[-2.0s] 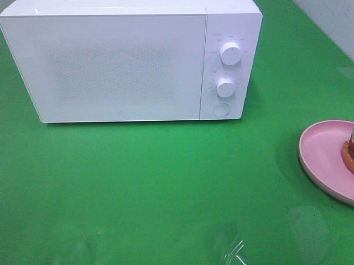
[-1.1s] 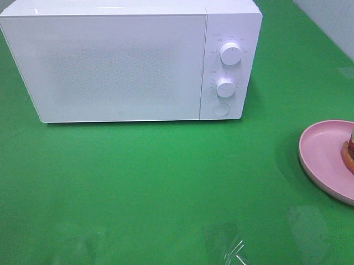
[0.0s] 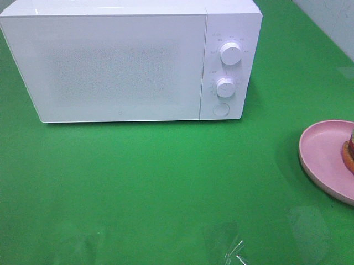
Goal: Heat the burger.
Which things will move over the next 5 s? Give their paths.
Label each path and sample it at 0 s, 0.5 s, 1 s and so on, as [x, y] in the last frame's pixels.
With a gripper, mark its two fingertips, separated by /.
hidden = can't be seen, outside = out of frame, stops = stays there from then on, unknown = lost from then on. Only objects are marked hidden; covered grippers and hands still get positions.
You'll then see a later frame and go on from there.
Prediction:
black robot gripper: outside outside outside outside outside [258, 88]/[262, 90] [250, 100]/[255, 102] [242, 115]/[246, 117] [249, 112]/[252, 115] [252, 112]/[255, 116] [245, 124]/[247, 128]

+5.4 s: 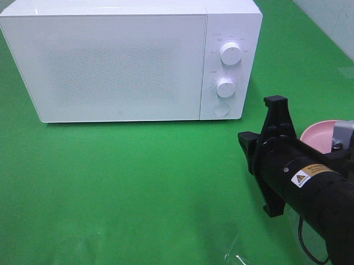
white microwave door: [110, 68] [110, 68] [110, 68] [110, 68] [110, 68] [110, 68] [110, 68] [110, 68] [109, 70] [99, 83] [74, 112]
black robot gripper: [240, 134]/[241, 139] [227, 134]/[228, 137] [222, 125]/[223, 129] [216, 116]/[217, 120] [216, 109]/[217, 112] stops

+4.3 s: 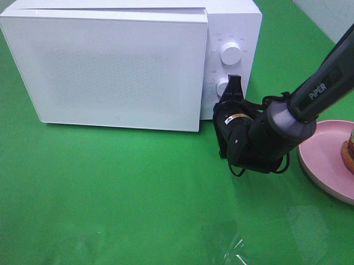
white microwave door: [108, 71] [84, 100] [57, 122] [45, 128] stops
black robot gripper: [219, 108]/[220, 111] [219, 108]/[219, 111] [218, 106]/[219, 110] [217, 109]/[218, 113] [212, 120]/[213, 123] [222, 135]/[224, 140] [243, 152]/[247, 158] [280, 166]/[280, 174] [314, 160]/[311, 170] [324, 155]/[309, 163] [318, 162]/[296, 170]

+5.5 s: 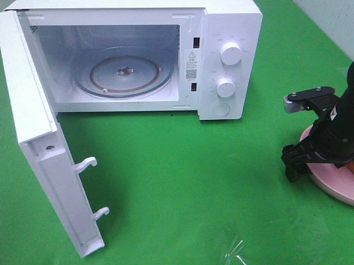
pink plate: [347, 161] [347, 161] [348, 160] [351, 161] [352, 166] [353, 172] [353, 176] hidden hidden [345, 175] [327, 158]
burger: [352, 152] [352, 152] [352, 152] [353, 151] hidden hidden hidden hidden hidden hidden [339, 137]
black robot gripper: [310, 171]/[291, 181] [312, 172]/[295, 182] [312, 172]/[305, 179] [315, 171]/[310, 177] [324, 179]/[319, 185] [332, 188]/[328, 193] [341, 198]/[336, 203] [348, 213]/[345, 218] [346, 216]/[343, 221] [340, 213]/[338, 218] [325, 195]/[324, 200]

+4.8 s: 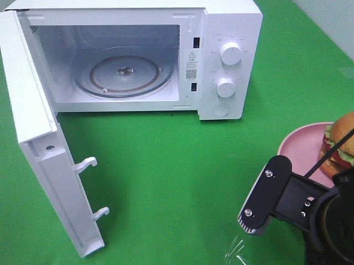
pink plate: [339, 167] [312, 152] [289, 147] [264, 151] [244, 152] [228, 149] [214, 148] [214, 152] [204, 144] [199, 135] [192, 135]
burger: [350, 147] [322, 129] [293, 120] [262, 119] [238, 119] [219, 117] [203, 116] [201, 122] [191, 115] [186, 107] [180, 106]
black robot gripper: [334, 204]/[332, 209] [314, 189]/[313, 194] [298, 184]/[297, 189] [279, 187]/[279, 192] [264, 186]/[265, 191] [253, 181]/[254, 186] [245, 177]/[246, 182] [249, 177]/[250, 182] [244, 167]/[245, 172] [239, 156]/[240, 161] [231, 156]/[232, 161]

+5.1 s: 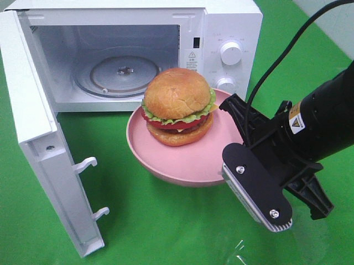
pink plate: [190, 136] [175, 131] [159, 122] [145, 114] [136, 104] [121, 94] [116, 89] [118, 79] [119, 73] [121, 73] [125, 74]
burger: [179, 107] [165, 104] [152, 95] [139, 87] [131, 78] [118, 69] [114, 65] [117, 56] [118, 51] [119, 51] [121, 52]
black robot gripper: [230, 157]/[231, 162] [208, 153]/[209, 158] [187, 143]/[188, 148] [169, 134]/[170, 139] [155, 124]/[156, 129] [137, 114]/[138, 119] [128, 107]/[129, 112] [124, 96]/[126, 101] [123, 90]/[124, 94] [125, 89]/[126, 94] [129, 90]/[130, 94]

